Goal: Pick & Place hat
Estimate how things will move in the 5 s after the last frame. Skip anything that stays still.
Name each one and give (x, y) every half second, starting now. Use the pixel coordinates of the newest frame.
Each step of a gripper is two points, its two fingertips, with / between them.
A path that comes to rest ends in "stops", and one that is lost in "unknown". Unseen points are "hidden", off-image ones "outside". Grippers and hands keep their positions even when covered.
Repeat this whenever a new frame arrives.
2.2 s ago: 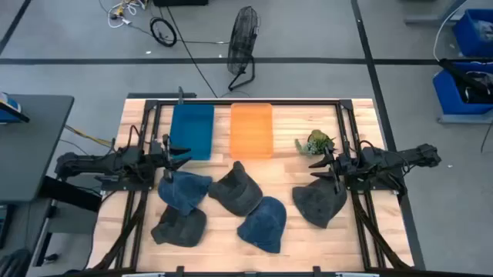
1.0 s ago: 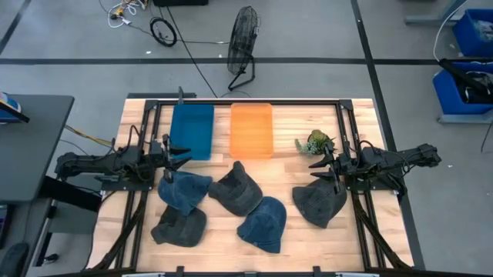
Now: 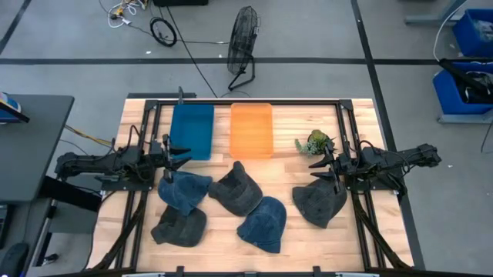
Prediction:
robot's left gripper: (191, 150)/(192, 158) (186, 144)/(187, 151) (185, 140)/(186, 147) (182, 135)/(184, 141) (175, 130)/(176, 134) (172, 132)/(173, 138) (164, 140)/(163, 146) (191, 138)/(192, 146) (188, 175)/(191, 178) (176, 180)/(180, 183) (179, 182)/(183, 186)

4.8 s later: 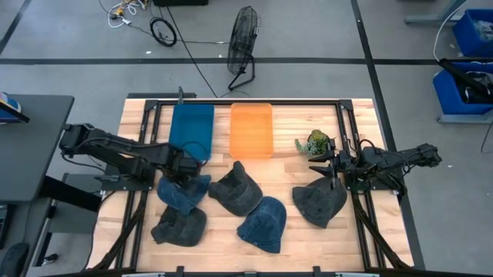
blue denim cap: (183, 192) (183, 190) (192, 166) (191, 137) (191, 128) (190, 123) (185, 124) (181, 126) (191, 126) stops
robot's left gripper: (179, 182)/(183, 185) (177, 184)/(178, 185) (190, 172)/(190, 172) (191, 131)/(191, 131) (189, 123)/(189, 123) (187, 114)/(187, 114) (179, 112)/(179, 112) (187, 120)/(187, 120) (195, 115)/(195, 117) (195, 111)/(196, 118) (202, 95)/(206, 102)
robot's right gripper: (309, 167)/(309, 161) (309, 167)/(309, 161) (309, 167)/(309, 161) (309, 167)/(309, 161) (309, 167)/(309, 161) (309, 167)/(309, 161) (309, 167)/(309, 161) (309, 167)/(309, 161) (309, 167)/(309, 160) (311, 158)/(312, 151) (314, 157)/(313, 150)

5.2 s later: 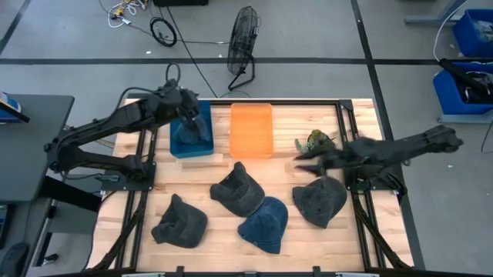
blue denim cap: (264, 225) (264, 223) (263, 222) (264, 220) (267, 221) (269, 211) (235, 159) (202, 131) (214, 126) (219, 125) (219, 126)
robot's left gripper: (199, 95)/(203, 101) (196, 100)/(200, 106) (195, 102)/(198, 108) (195, 102)/(198, 108) (195, 102)/(198, 108) (194, 100)/(198, 107) (172, 87)/(177, 93) (176, 98)/(180, 105) (191, 116)/(193, 122) (211, 118)/(214, 124) (214, 112)/(217, 118)
robot's right gripper: (293, 169)/(292, 162) (266, 218)/(265, 212) (263, 221)/(263, 215) (264, 218)/(263, 210) (268, 218)/(267, 208) (270, 214)/(269, 213) (232, 144)/(232, 143) (198, 126)/(198, 126) (220, 128)/(220, 128) (222, 123)/(223, 122) (226, 127)/(226, 127)

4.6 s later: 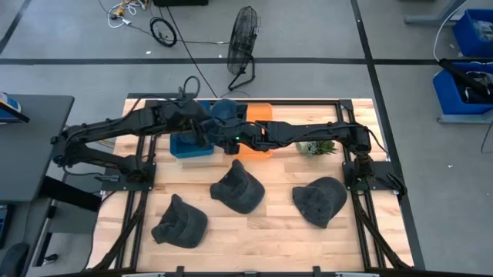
blue denim cap: (219, 125) (219, 127) (220, 127) (221, 127) (214, 126) (201, 125) (191, 125) stops
robot's left gripper: (213, 118)/(216, 124) (215, 114)/(218, 120) (216, 117)/(219, 123) (215, 120)/(217, 127) (212, 122)/(212, 122) (189, 120)/(189, 120) (183, 120)/(183, 120) (183, 120)/(187, 124) (193, 116)/(197, 121) (197, 119)/(200, 126) (198, 119)/(201, 125)
robot's right gripper: (221, 122)/(221, 121) (225, 127)/(225, 127) (219, 124)/(219, 124) (218, 123)/(218, 122) (219, 129)/(219, 126) (230, 143)/(231, 136) (244, 145)/(245, 138) (247, 160)/(246, 153) (253, 186)/(253, 179) (289, 198)/(291, 191) (321, 198)/(324, 192)

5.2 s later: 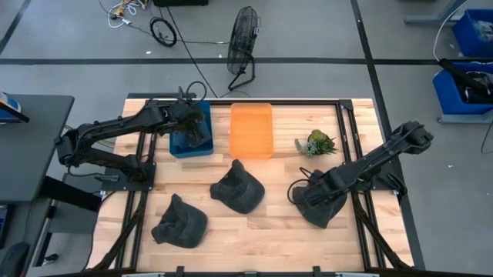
dark grey cap: (320, 202) (314, 203) (299, 199) (271, 158) (261, 118) (250, 118) (250, 122) (250, 125) stops
robot's left gripper: (198, 118)/(201, 125) (200, 117)/(203, 123) (200, 117)/(204, 123) (202, 115)/(205, 122) (206, 111)/(210, 117) (207, 111)/(210, 117) (206, 111)/(210, 117) (206, 111)/(210, 117) (206, 111)/(210, 117) (212, 129)/(213, 135) (217, 153)/(215, 160)
robot's right gripper: (326, 198)/(331, 192) (319, 199)/(322, 195) (305, 203)/(305, 202) (277, 153)/(277, 153) (268, 115)/(268, 115) (253, 115)/(253, 115) (254, 117)/(254, 117) (253, 122)/(253, 118) (253, 122)/(253, 114) (250, 152)/(250, 144) (246, 172)/(249, 166)

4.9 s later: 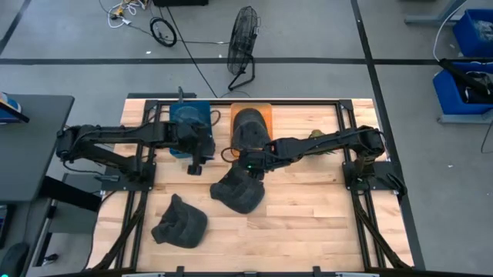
dark grey cap: (237, 188) (237, 188) (237, 188) (240, 188) (247, 188) (255, 168) (260, 135) (259, 127) (256, 127) (249, 128) (252, 127)
robot's right gripper: (249, 171)/(251, 164) (243, 182)/(247, 178) (242, 179)/(246, 176) (240, 179)/(245, 176) (244, 180)/(245, 178) (253, 172)/(253, 172) (256, 135)/(256, 135) (250, 124)/(250, 124) (244, 128)/(244, 128) (238, 132)/(238, 132) (244, 127)/(243, 127)

